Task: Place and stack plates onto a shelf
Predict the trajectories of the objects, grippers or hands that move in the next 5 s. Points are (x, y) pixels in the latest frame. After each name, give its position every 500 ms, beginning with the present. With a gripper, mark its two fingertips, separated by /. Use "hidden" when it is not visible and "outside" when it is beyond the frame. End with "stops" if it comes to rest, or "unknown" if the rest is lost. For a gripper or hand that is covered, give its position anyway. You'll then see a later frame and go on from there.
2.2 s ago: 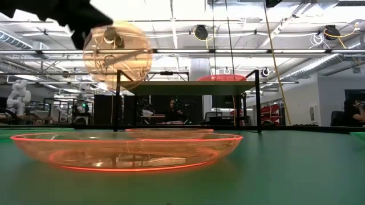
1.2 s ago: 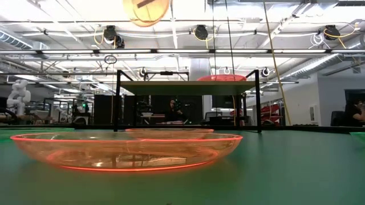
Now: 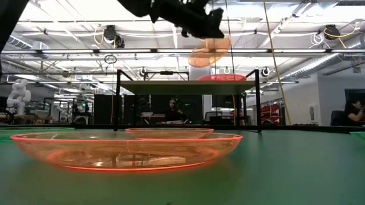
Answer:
translucent orange plate: (210, 51) (215, 60) (215, 61) (215, 61) (215, 63) (215, 67) (216, 71) (216, 72) (217, 73) (219, 74) (220, 75)
robot's left gripper: (223, 36)/(223, 35) (228, 41)/(228, 41) (227, 42)/(228, 42) (227, 42)/(228, 42) (227, 43)/(229, 42) (224, 39)/(228, 38) (184, 13)/(186, 10) (182, 63)/(186, 61) (189, 79)/(193, 78) (195, 67)/(199, 65) (191, 71)/(195, 69)

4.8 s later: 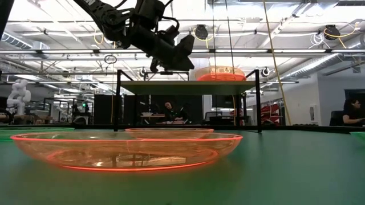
translucent orange plate: (169, 135) (169, 135) (169, 135) (169, 135) (169, 135) (169, 135) (169, 135) (168, 135) (185, 135) (195, 134) (195, 134)
robot's left gripper: (191, 69)/(195, 67) (192, 70)/(196, 68) (195, 76)/(200, 74) (179, 13)/(182, 8) outside outside outside outside stops
robot's right gripper: outside outside outside outside outside (224, 75)/(219, 72) (213, 128)/(207, 120) (203, 138)/(200, 131) (201, 134)/(201, 134) (194, 36)/(194, 36) (230, 109)/(228, 106)

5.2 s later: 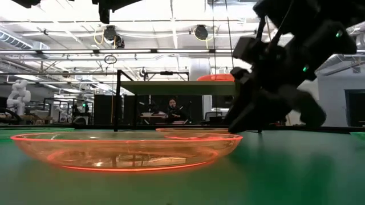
translucent orange plate: (195, 134) (194, 134) (204, 94) (194, 31) (174, 57) (164, 76) (164, 77) stops
robot's left gripper: outside outside outside outside outside outside outside (147, 8)/(148, 1) (128, 50)/(130, 45) (93, 88)/(89, 81) (19, 110)/(13, 105)
robot's right gripper: (231, 128)/(225, 121) (224, 140)/(222, 137) (207, 89)/(207, 89) (187, 21)/(187, 21) (167, 48)/(167, 48) (158, 71)/(158, 71) (157, 67)/(157, 67) (152, 63)/(156, 61) (221, 50)/(218, 49) (266, 3)/(260, 8) outside

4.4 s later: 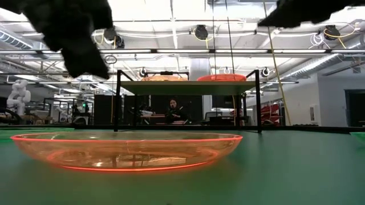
translucent green plate: (30, 134) (30, 131) (30, 129) (37, 110) (69, 73) (119, 59) (163, 56) (168, 68) stops
robot's left gripper: (109, 77)/(108, 70) (32, 103)/(25, 96) outside outside (34, 72)/(34, 72) (124, 19)/(124, 19) (163, 49)/(163, 49) (164, 58)/(164, 58) stops
robot's right gripper: (264, 20)/(258, 23) outside outside outside outside outside outside outside outside outside outside

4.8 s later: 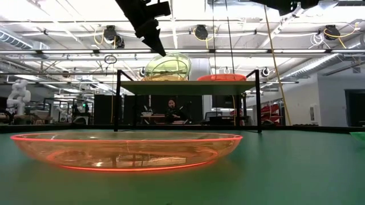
translucent green plate: (168, 67) (166, 68) (164, 69) (164, 71) (165, 73) (165, 75) (164, 78) stops
robot's left gripper: (165, 56)/(165, 56) (164, 57)/(164, 57) (162, 58)/(163, 58) (165, 58)/(165, 58) (167, 66)/(167, 67) (167, 66)/(168, 66) (167, 65)/(168, 67) (163, 53)/(163, 53) outside outside outside

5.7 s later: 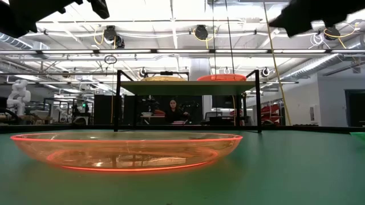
translucent green plate: (360, 138) (360, 138) (360, 138) (359, 139) (359, 139) (329, 97) (291, 71) (240, 67) (190, 64) (167, 68) (165, 73)
robot's right gripper: (276, 15)/(268, 22) (321, 73)/(310, 79) (350, 114)/(342, 117) (364, 115)/(354, 120) outside/(363, 147) (341, 125)/(341, 125) (238, 39)/(238, 39) (213, 23)/(213, 23) (186, 48)/(186, 48) (185, 59)/(187, 60) (179, 36)/(181, 40)

